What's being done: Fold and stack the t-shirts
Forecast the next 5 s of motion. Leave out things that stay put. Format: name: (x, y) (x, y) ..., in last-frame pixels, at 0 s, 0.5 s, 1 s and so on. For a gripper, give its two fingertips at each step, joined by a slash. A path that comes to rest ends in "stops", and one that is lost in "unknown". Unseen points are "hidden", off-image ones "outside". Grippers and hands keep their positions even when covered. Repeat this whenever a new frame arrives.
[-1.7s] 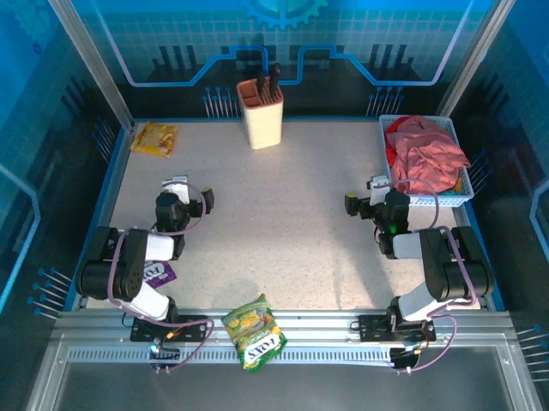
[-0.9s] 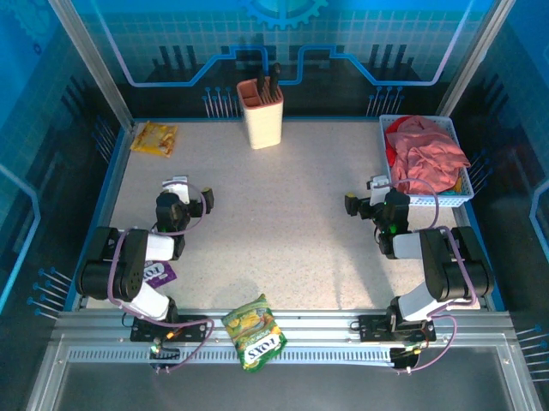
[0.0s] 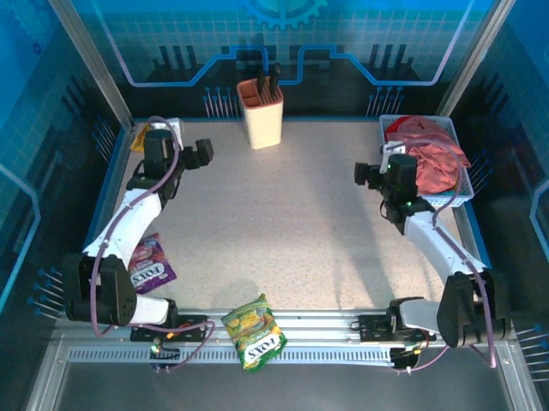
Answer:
pink t-shirt: (425, 155) (425, 155) (425, 156) (424, 155) (413, 163) (372, 181) (332, 199) (316, 208) (300, 217) stops
robot's left gripper: (176, 149)/(206, 145) (196, 174)/(224, 172) (204, 186)/(228, 185) (202, 184)/(227, 183) (205, 192)/(228, 190) (207, 194)/(231, 192) (205, 194)/(229, 191) (204, 198)/(229, 196) (227, 231)/(248, 232) (252, 258)/(272, 259) (270, 261)/(289, 261)
robot's right gripper: (363, 165)/(395, 166) (394, 163)/(423, 177) (406, 170)/(424, 182) (416, 169)/(416, 169) (408, 156)/(408, 156) (345, 173)/(345, 173) (270, 206)/(270, 206) (253, 209)/(283, 195) (302, 222)/(326, 220) (341, 214)/(361, 222) (339, 209)/(355, 217)

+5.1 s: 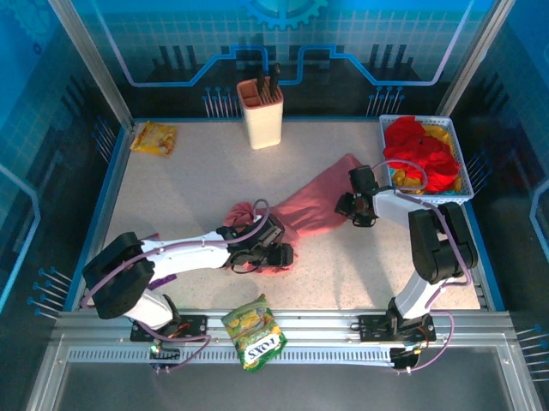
pink t-shirt: (297, 218) (296, 218) (293, 223) (285, 221) (273, 201) (281, 195) (285, 220) (281, 227) (281, 227) (281, 227) (286, 232)
robot's left gripper: (271, 258)/(288, 258) (283, 247)/(286, 247) (252, 215)/(252, 215) (224, 207)/(225, 207) (213, 155)/(214, 155) (201, 177)/(203, 177) (185, 233)/(205, 228) (204, 199)/(223, 194) (220, 182)/(238, 180) (233, 190)/(234, 189) (245, 202)/(246, 202)
robot's right gripper: (340, 210)/(354, 217) (342, 204)/(342, 204) (358, 206)/(358, 206) (371, 209)/(371, 209) (350, 163)/(350, 163) (349, 196)/(349, 196) (338, 247)/(359, 249) (329, 205)/(357, 209) (333, 216)/(361, 220) stops

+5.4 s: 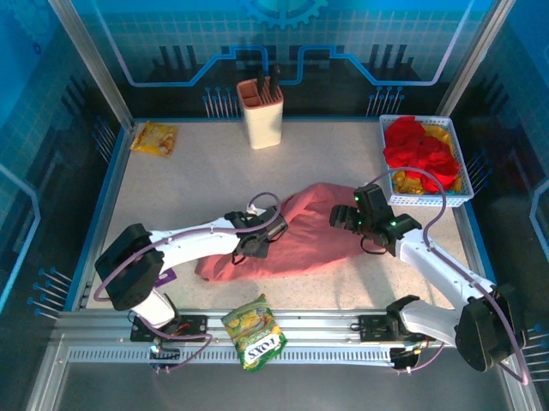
robot's left gripper: (244, 243)/(257, 245) (236, 202)/(253, 202) (243, 213)/(255, 214) (239, 222)/(239, 222) (237, 264)/(239, 264) (226, 242)/(236, 239) (220, 251)/(233, 247) (211, 240)/(226, 235) (204, 255)/(218, 251) (207, 256)/(218, 253) (204, 253)/(215, 249)

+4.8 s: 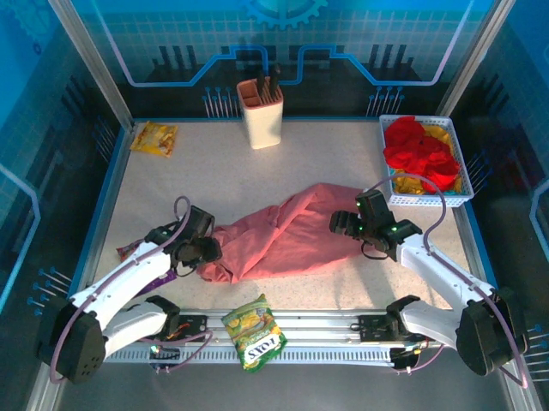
pink t-shirt: (295, 237) (295, 237) (295, 237) (295, 237) (293, 236) (282, 229) (270, 211) stops
robot's left gripper: (203, 257)/(215, 253) (207, 254)/(216, 251) (209, 253)/(218, 250) (209, 256)/(216, 254) (215, 238)/(215, 238) (211, 159)/(212, 159) (188, 109)/(189, 109) (186, 157)/(213, 156) (211, 229)/(239, 227) (206, 232)/(235, 229) (204, 235)/(233, 232)
robot's right gripper: (336, 222)/(362, 228) (337, 222)/(362, 229) (337, 222)/(362, 229) (337, 222)/(362, 229) (337, 222)/(363, 229) (338, 219)/(364, 226) (345, 216)/(371, 224) (356, 221)/(382, 231) (354, 207)/(379, 217) (340, 182)/(362, 186) (342, 193)/(346, 194)

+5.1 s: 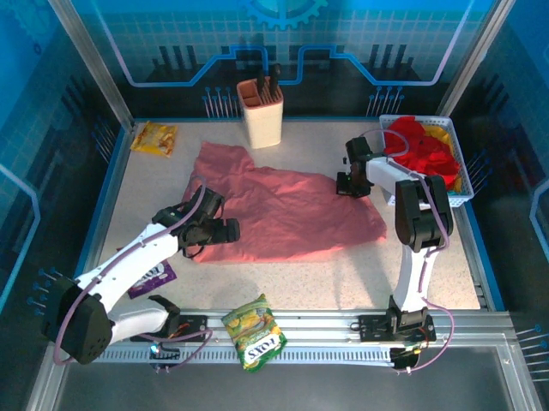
pink t-shirt: (274, 211) (269, 211) (261, 213) (261, 213) (261, 213) (260, 213) (256, 215) stops
robot's right gripper: (344, 193)/(344, 193) (327, 200)/(327, 200) (299, 232)/(324, 226) (322, 214)/(339, 215) (323, 235)/(335, 236) (323, 238)/(323, 238) (298, 264)/(308, 259) (313, 222)/(333, 222) (297, 245)/(312, 241) (276, 258)/(286, 252) (285, 250)/(299, 244)

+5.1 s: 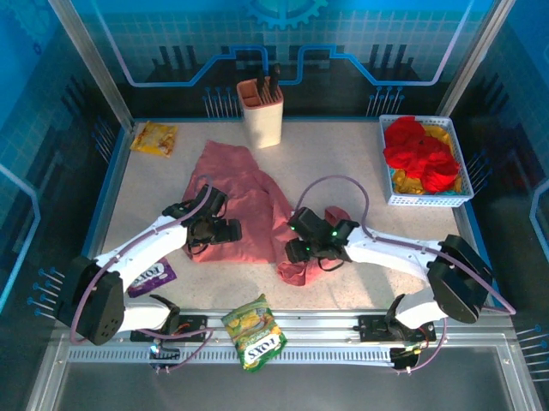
pink t-shirt: (256, 216) (258, 215) (260, 214) (262, 213) (275, 203) (290, 196) (288, 198) (288, 198) (288, 198) (289, 196) (287, 184)
robot's left gripper: (207, 238)/(235, 234) (208, 238)/(236, 234) (208, 238)/(235, 234) (206, 235)/(234, 231) (204, 235)/(231, 230) (197, 234)/(225, 227) (195, 249)/(220, 240) (201, 251)/(224, 241) (208, 245)/(224, 237) (215, 226)/(216, 226) (210, 181)/(212, 180)
robot's right gripper: (293, 252)/(306, 247) (301, 258)/(308, 258) (300, 258)/(303, 258) (333, 200)/(333, 200) (361, 135)/(361, 135) (354, 127)/(364, 130) (332, 174)/(362, 177) (352, 242)/(375, 249) (348, 235)/(364, 241) (351, 218)/(351, 218) (341, 171)/(341, 171)

